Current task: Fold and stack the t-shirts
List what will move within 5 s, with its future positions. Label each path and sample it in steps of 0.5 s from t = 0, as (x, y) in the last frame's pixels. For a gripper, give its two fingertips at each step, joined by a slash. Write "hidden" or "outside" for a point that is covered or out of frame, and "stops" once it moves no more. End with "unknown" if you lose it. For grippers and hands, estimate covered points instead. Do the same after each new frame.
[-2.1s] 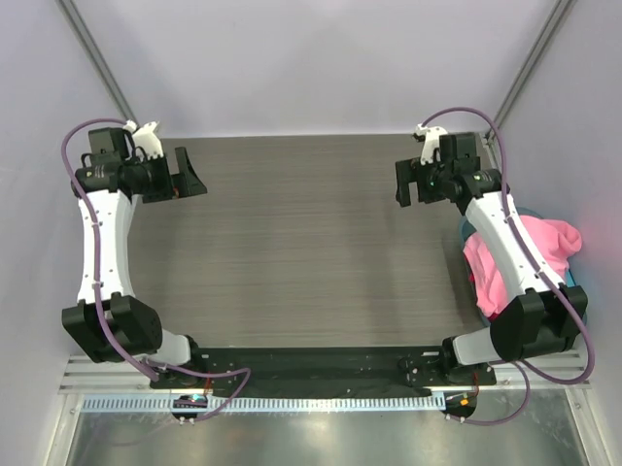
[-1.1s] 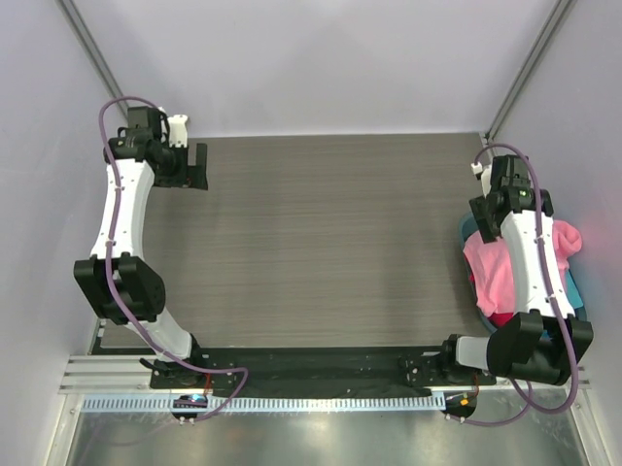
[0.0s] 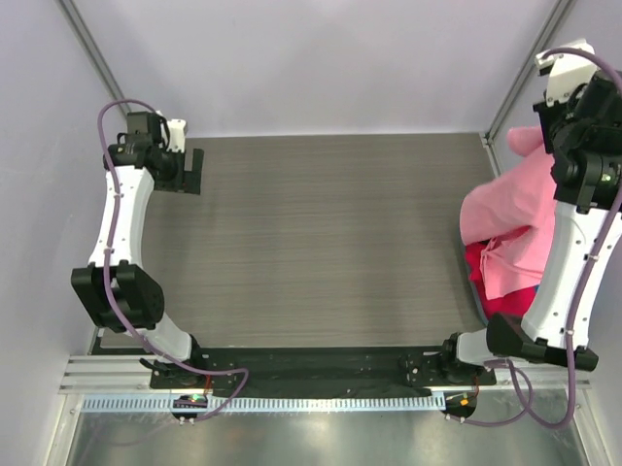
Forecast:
pink t-shirt: (520, 216) (402, 198) (305, 194) (315, 222) (315, 222) (313, 222) (314, 233) (321, 241) (309, 211) (287, 175) (316, 234)
robot's left gripper: (164, 188)/(199, 190) (161, 192)/(197, 195) (163, 193)/(199, 197) (191, 205)/(221, 208) (239, 199)/(262, 205) (232, 198)/(257, 205) (241, 188)/(264, 194) (254, 207)/(273, 211) (266, 199)/(266, 199) (211, 146)/(211, 146) (211, 181)/(225, 181)
robot's right gripper: (561, 122)/(561, 122) (367, 129)/(367, 129) (340, 148)/(340, 148) (381, 176)/(401, 160) (329, 204)/(341, 194) (332, 209)/(332, 209) (337, 228)/(337, 228) (358, 231)/(358, 231) (370, 205)/(370, 205) (390, 184)/(390, 184) (391, 235)/(396, 219)

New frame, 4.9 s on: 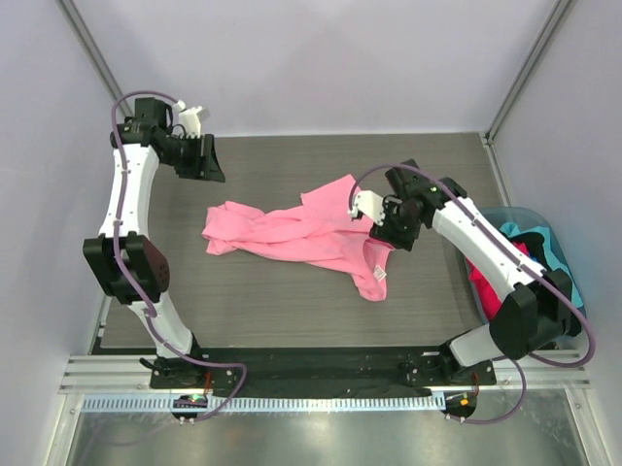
pink t-shirt: (316, 234) (316, 234) (316, 234) (316, 234) (317, 233) (325, 224) stops
robot's left gripper: (212, 178)/(225, 179) (213, 206)/(226, 206) (209, 212)/(222, 212) (209, 213)/(222, 213) (205, 215)/(219, 215) (208, 234)/(222, 235) (213, 232)/(225, 232) (204, 225)/(219, 226) (214, 225)/(216, 225) (210, 218)/(214, 218) (209, 220)/(212, 220)
robot's right gripper: (396, 246)/(400, 230) (353, 191)/(360, 183) (343, 177)/(350, 170) (341, 182)/(349, 175) (345, 178)/(345, 178) (353, 142)/(353, 142) (350, 141)/(350, 141) (350, 143)/(350, 143) (348, 144)/(348, 144) (349, 145)/(349, 145) (347, 150)/(347, 150)

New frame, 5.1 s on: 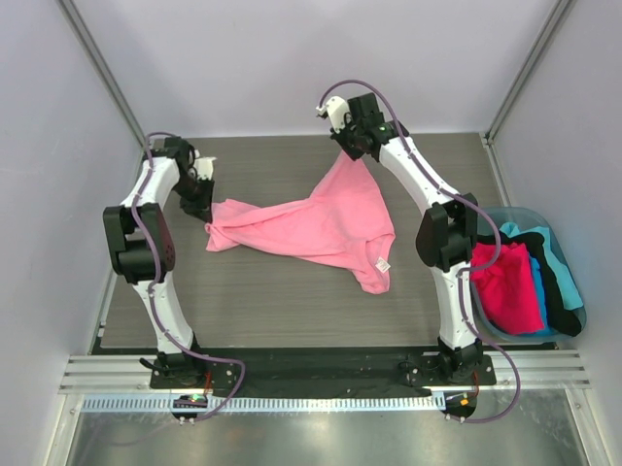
pink t-shirt: (325, 225) (325, 225) (309, 193) (291, 202) (327, 243) (328, 245) (328, 245) (328, 245) (328, 245) (319, 230) (307, 211)
robot's left gripper: (209, 221)/(212, 221) (211, 224)/(211, 224) (193, 179)/(193, 179) (171, 195)/(171, 195) (193, 231)/(196, 232) (226, 271)/(233, 278) (233, 275)/(241, 281) (237, 279)/(242, 282) (240, 283)/(244, 285) (242, 279)/(242, 279) (206, 181)/(206, 181)
robot's right gripper: (347, 150)/(347, 150) (347, 150)/(347, 150) (375, 110)/(375, 110) (431, 104)/(431, 104) (407, 147)/(407, 147) (400, 156)/(400, 156) (399, 157)/(399, 157) (399, 157)/(399, 157) (399, 159)/(399, 159) (405, 154)/(405, 154) (435, 100)/(435, 100)

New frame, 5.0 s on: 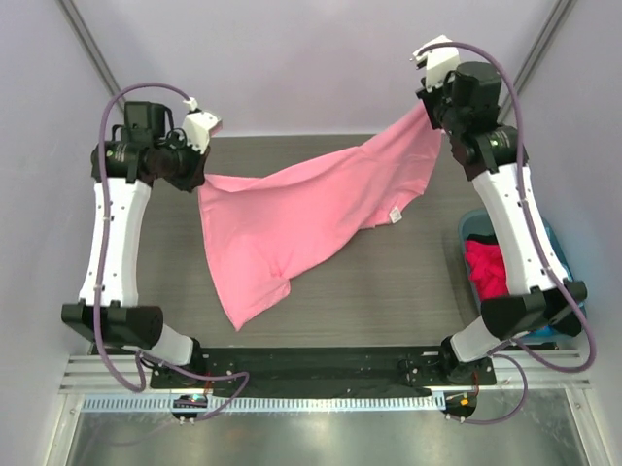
pink t-shirt: (306, 210) (329, 188) (356, 205) (322, 246) (310, 257) (309, 238) (309, 227) (308, 214) (308, 217) (308, 218) (308, 228)
robot's left gripper: (204, 180)/(204, 181) (150, 165)/(150, 165) (83, 135)/(83, 135) (160, 152)/(160, 152) (210, 182)/(210, 182) (218, 162)/(218, 162) (214, 157)/(214, 157) (209, 148)/(209, 148) (211, 155)/(211, 155) (207, 151)/(207, 151) (204, 173)/(204, 173)
robot's right gripper: (437, 98)/(437, 98) (509, 87)/(509, 87) (584, 44)/(584, 44) (453, 81)/(453, 81) (395, 131)/(395, 131) (385, 116)/(385, 116) (383, 113)/(383, 113) (383, 102)/(383, 102) (387, 118)/(387, 118) (395, 125)/(395, 125) (402, 154)/(402, 154)

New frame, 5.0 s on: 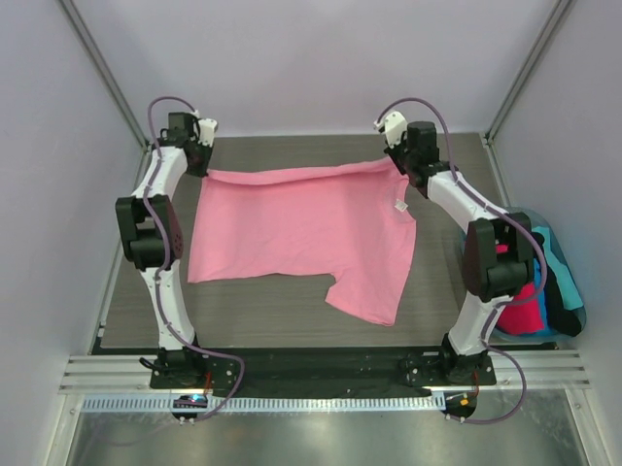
robot's left gripper: (204, 174)/(204, 174) (205, 182)/(205, 183) (190, 167)/(204, 170) (207, 182)/(216, 183) (205, 185)/(214, 186) (204, 187)/(212, 188) (205, 185)/(213, 186) (204, 184)/(213, 186) (204, 181)/(215, 184) (211, 164)/(226, 170) (223, 185)/(233, 188)
robot's right gripper: (403, 155)/(403, 155) (401, 182)/(401, 182) (398, 176)/(400, 174) (372, 188)/(382, 181) (363, 192)/(373, 185) (365, 189)/(365, 189) (330, 214)/(333, 210) (379, 184)/(383, 182) (386, 175)/(390, 172) (389, 164)/(396, 160) (365, 161)/(370, 156)

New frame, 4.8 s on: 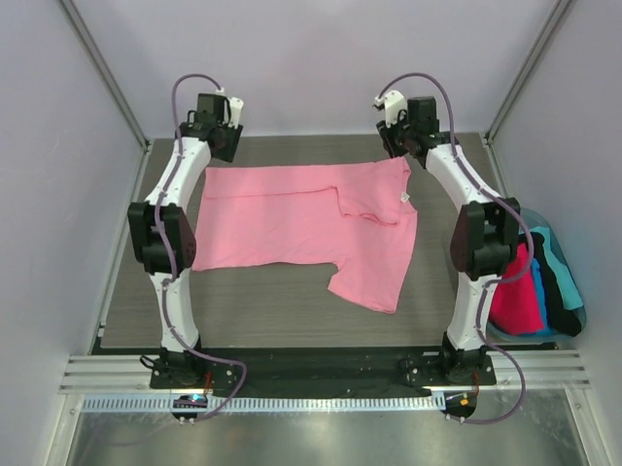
robot's left gripper: (217, 154)/(230, 158) (227, 234)/(235, 235) (224, 236)/(232, 238) (223, 236)/(231, 238) (223, 236)/(231, 238) (223, 236)/(231, 238) (218, 220)/(229, 222) (207, 227)/(218, 228) (195, 231)/(207, 231) (179, 252)/(193, 248) (183, 265)/(196, 261)
robot's right gripper: (383, 148)/(391, 143) (348, 212)/(352, 206) (345, 216)/(349, 211) (339, 214)/(341, 212) (342, 212)/(343, 212) (333, 222)/(336, 217) (356, 246)/(359, 237) (385, 312)/(384, 304) (386, 321)/(385, 312) (384, 315)/(384, 315) (384, 314)/(384, 314)

